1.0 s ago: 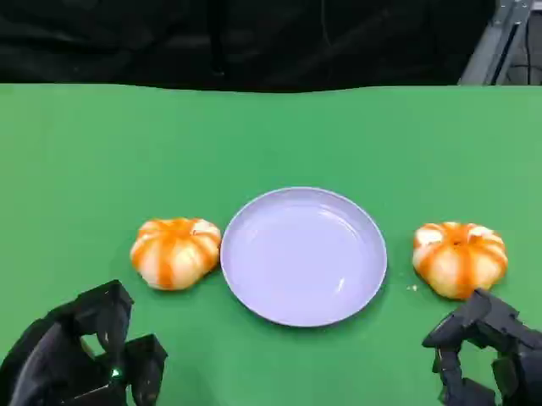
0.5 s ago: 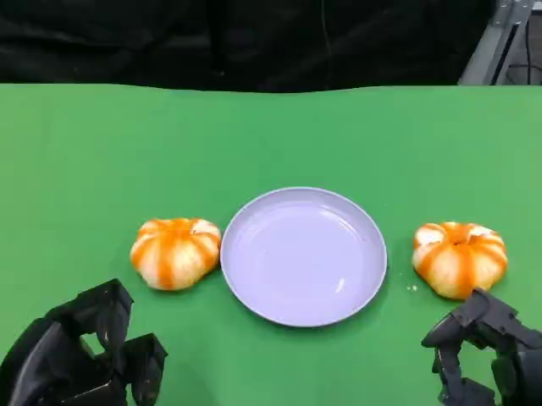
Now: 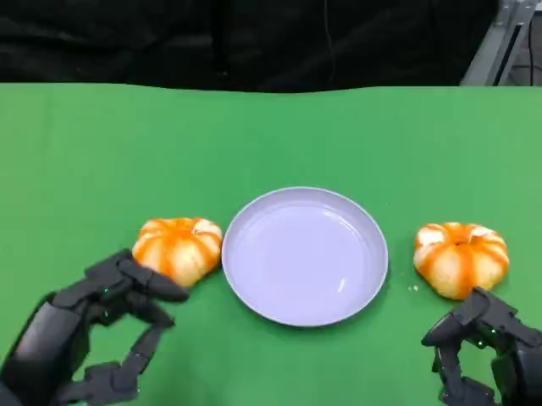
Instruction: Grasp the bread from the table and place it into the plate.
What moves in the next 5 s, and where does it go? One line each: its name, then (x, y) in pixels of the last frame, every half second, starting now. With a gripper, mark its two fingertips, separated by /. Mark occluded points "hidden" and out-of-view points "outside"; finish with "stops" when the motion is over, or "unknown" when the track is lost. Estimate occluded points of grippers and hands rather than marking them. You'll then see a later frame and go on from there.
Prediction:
orange-striped bread bun: (175, 253) (175, 253) (175, 253) (175, 253) (175, 253) (175, 253) (175, 253) (175, 253) (178, 249) (185, 231) (222, 194)
left gripper: (160, 327)/(187, 295) (200, 310)/(212, 212) (194, 306)/(209, 213) (189, 301)/(205, 213) (183, 296)/(202, 214) (178, 295)/(197, 217) (173, 293)/(192, 220) (168, 292)/(187, 223) (173, 279)/(192, 226) (182, 263)/(191, 212) (219, 232)/(225, 174)

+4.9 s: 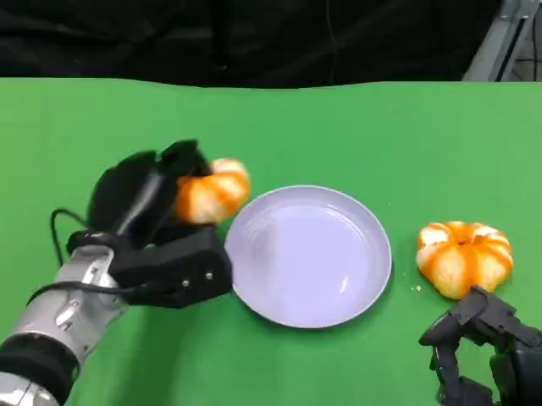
orange-striped bread bun: (208, 192) (277, 201) (305, 220) (306, 245) (307, 260) stops
left gripper: (207, 230)/(211, 173) (270, 239)/(281, 182) (294, 254)/(313, 191) (293, 272)/(320, 201) (293, 282)/(326, 203) (290, 273)/(323, 183) (300, 260)/(319, 172) (263, 267)/(287, 187) (213, 280)/(248, 209) (163, 293)/(208, 230) (114, 381)/(112, 340)

